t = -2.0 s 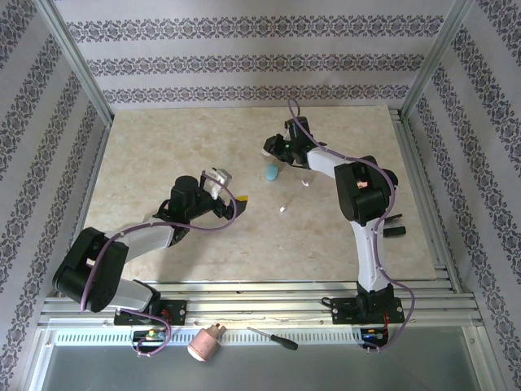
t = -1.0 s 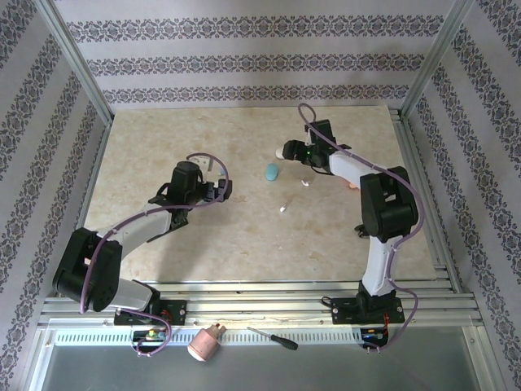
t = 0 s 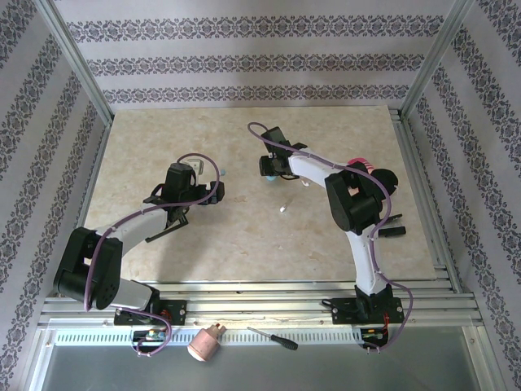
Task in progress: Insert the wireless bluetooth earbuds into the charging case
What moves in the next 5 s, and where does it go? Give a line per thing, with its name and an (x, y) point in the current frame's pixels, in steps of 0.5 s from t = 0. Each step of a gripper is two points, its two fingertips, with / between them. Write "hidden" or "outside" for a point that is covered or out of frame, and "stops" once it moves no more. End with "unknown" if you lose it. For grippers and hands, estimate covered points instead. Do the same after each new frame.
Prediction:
light blue charging case: (271, 172) (267, 187) (263, 200) hidden hidden hidden hidden hidden (262, 200) (258, 202) (253, 203)
robot's left gripper: (193, 186)/(219, 187) (194, 186)/(220, 187) (194, 186)/(220, 187) (192, 185)/(217, 186) (190, 185)/(216, 185) (190, 186)/(216, 186) (191, 186)/(217, 186) (192, 185)/(217, 185) (211, 182)/(231, 193) (243, 194)/(248, 214) (250, 199)/(251, 213)
robot's right gripper: (266, 168)/(278, 168) (264, 179)/(273, 176) (261, 197)/(272, 190) (245, 201)/(265, 193) (250, 201)/(270, 196) (256, 201)/(270, 198) (256, 206)/(269, 203) (258, 205)/(267, 203) (262, 201)/(267, 196) (264, 211)/(266, 205) (256, 210)/(256, 204)

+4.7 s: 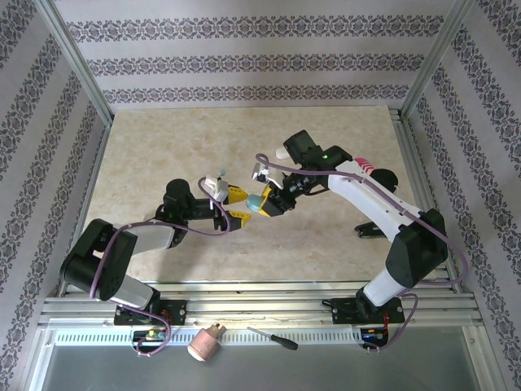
robot's left gripper: (248, 197)/(250, 215) (251, 201)/(251, 213) (252, 202)/(251, 213) (252, 202)/(252, 212) (252, 202)/(252, 210) (252, 201)/(252, 209) (252, 202)/(252, 210) (252, 201)/(252, 209) (252, 198)/(252, 209) (251, 192)/(252, 207) (252, 195)/(252, 204)
robot's right gripper: (260, 211)/(262, 204) (256, 211)/(256, 204) (256, 212)/(256, 205) (256, 212)/(256, 205) (255, 210)/(256, 198) (257, 202)/(260, 189) (261, 193)/(264, 184) (258, 196)/(259, 193) (258, 193)/(258, 192) stops

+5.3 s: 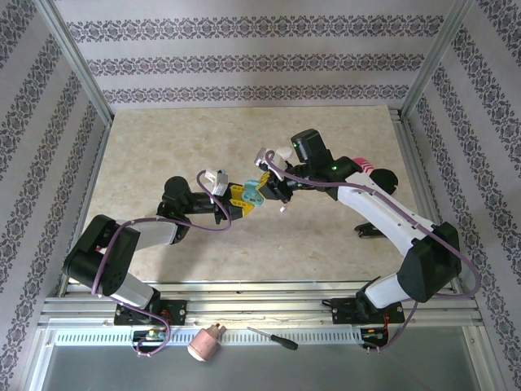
light blue charging case: (252, 193) (237, 178) (221, 164) (206, 150) (198, 145) (197, 147) (196, 147) (198, 147) (205, 150) (215, 155) (219, 156)
robot's left gripper: (252, 195)/(252, 204) (250, 192)/(251, 201) (224, 171)/(227, 178) (203, 153)/(208, 159) (197, 149)/(203, 156) (196, 150)/(202, 157) (196, 150)/(202, 157) (196, 150)/(202, 157) (204, 153)/(209, 161) (216, 159)/(220, 167) (218, 158)/(222, 166)
robot's right gripper: (257, 190)/(258, 187) (258, 193)/(267, 172) (272, 166)/(288, 153) (244, 166)/(258, 164) (226, 162)/(236, 164) (219, 165)/(226, 165) (222, 169)/(227, 169) (225, 172)/(229, 172) (260, 191)/(264, 192) (289, 201)/(293, 202) (293, 203)/(302, 204)

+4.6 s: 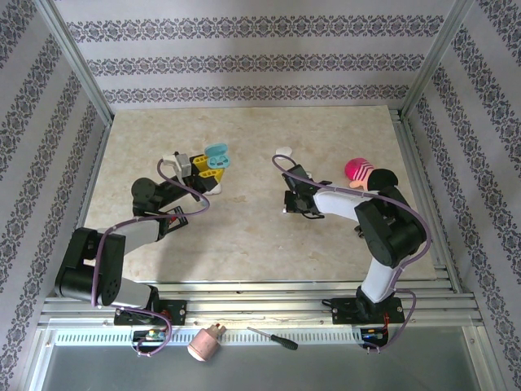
light blue earbud: hidden hidden (291, 210) (288, 211) (286, 211) (283, 210) (283, 211) (282, 211) (281, 211) (281, 212) hidden
robot's right gripper: (293, 203)/(297, 204) (293, 201)/(303, 203) (294, 202)/(301, 205) (289, 205)/(296, 207) (286, 206)/(293, 208) (284, 204)/(290, 206) (283, 206)/(289, 208) (282, 205)/(287, 207) (280, 204)/(286, 206) stops

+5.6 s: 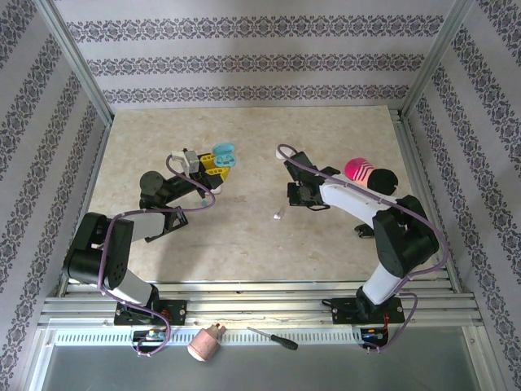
light blue charging case: (224, 156) (225, 158) (229, 161) (232, 166) (235, 170) (237, 173) (237, 173) (238, 172) (219, 164) (195, 155) (175, 147)
robot's left gripper: (223, 159)/(227, 166) (224, 161)/(228, 169) (227, 164)/(231, 172) (232, 170)/(235, 177) (236, 177)/(239, 184) (236, 177)/(239, 185) (236, 177)/(239, 184) (236, 176)/(239, 183) (224, 170)/(228, 177) (190, 156)/(196, 160) (175, 151)/(181, 155)
robot's right gripper: (297, 198)/(301, 198) (304, 199)/(309, 199) (287, 186)/(293, 185) (264, 175)/(269, 173) (246, 172)/(251, 170) (244, 174)/(248, 171) (241, 176)/(246, 173) (233, 180)/(245, 171) (258, 170)/(272, 166) (224, 196)/(237, 191) (197, 201)/(207, 194)

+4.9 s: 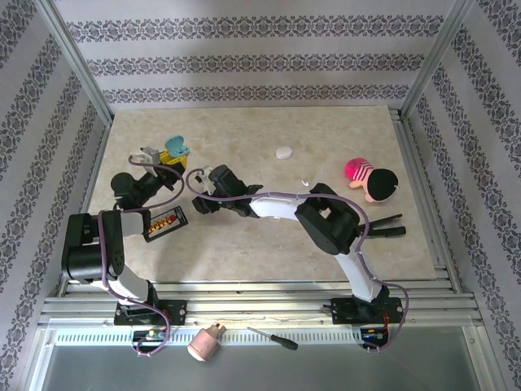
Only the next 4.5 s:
light blue charging case: (177, 147) (174, 146) (174, 147) (189, 151) (201, 155) stops
light blue earbud: (182, 150) (179, 148) (179, 149) (194, 154) (207, 158) stops
robot's left gripper: (176, 152)/(183, 156) (173, 151)/(180, 155) (173, 152)/(180, 156) (188, 155)/(194, 160) (202, 161)/(208, 166) stops
robot's right gripper: (197, 200)/(207, 193) (201, 203)/(206, 199) (205, 203)/(208, 201) (247, 200)/(251, 198) (256, 220)/(260, 218) (251, 219)/(261, 214) (248, 219)/(258, 216) (242, 228)/(251, 225) (246, 231)/(256, 227) (255, 232)/(263, 230)

